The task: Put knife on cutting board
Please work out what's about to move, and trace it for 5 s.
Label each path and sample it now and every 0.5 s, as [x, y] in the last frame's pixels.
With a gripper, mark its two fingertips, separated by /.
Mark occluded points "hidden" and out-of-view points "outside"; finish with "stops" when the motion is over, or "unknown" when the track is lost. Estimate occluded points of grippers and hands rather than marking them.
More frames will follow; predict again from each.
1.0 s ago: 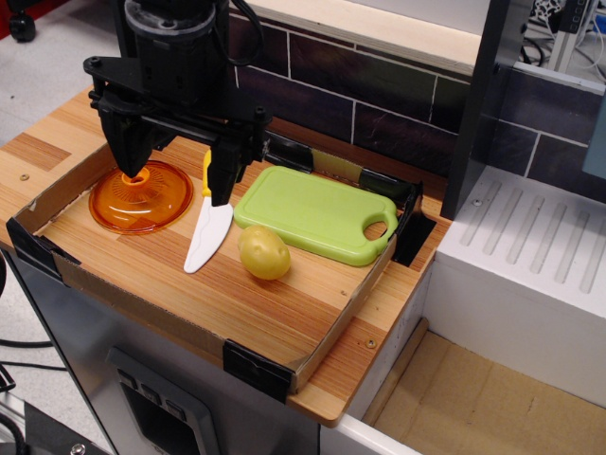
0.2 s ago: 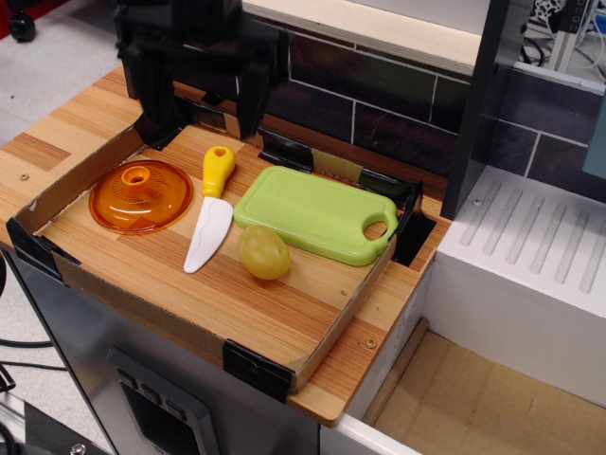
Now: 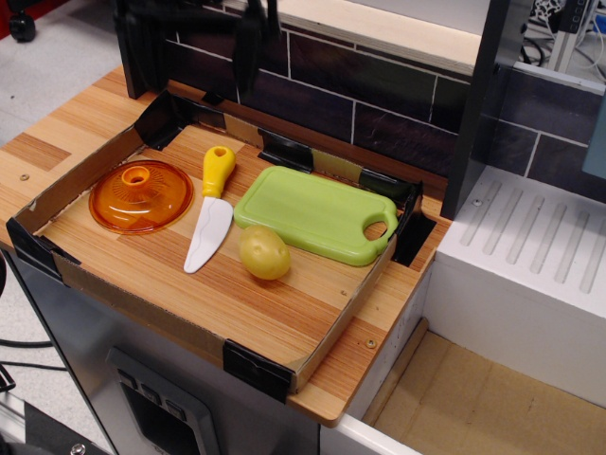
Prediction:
toy knife with yellow handle and white blade: [211, 209] [211, 209] [211, 209] [211, 209] [211, 209] [211, 209] [212, 209] [212, 204] [205, 171] [246, 115] [280, 138]
black robot gripper: [152, 83]/[243, 97] [132, 76]/[211, 77] [153, 123]/[219, 124] [171, 156]/[235, 159] [185, 162]/[246, 165] [190, 168]/[243, 171] [192, 173]/[232, 174] [197, 170]/[237, 172] [195, 141]/[236, 143] [193, 104]/[234, 85] [211, 136]/[244, 109]

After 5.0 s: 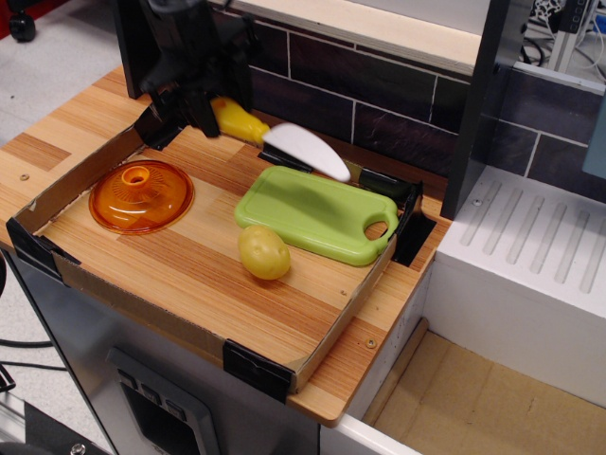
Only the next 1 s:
toy knife with yellow handle and white blade: [280, 138] [282, 170] [299, 202]
black robot gripper: [211, 136]/[244, 109] [216, 168]/[250, 141] [231, 187]/[281, 155]

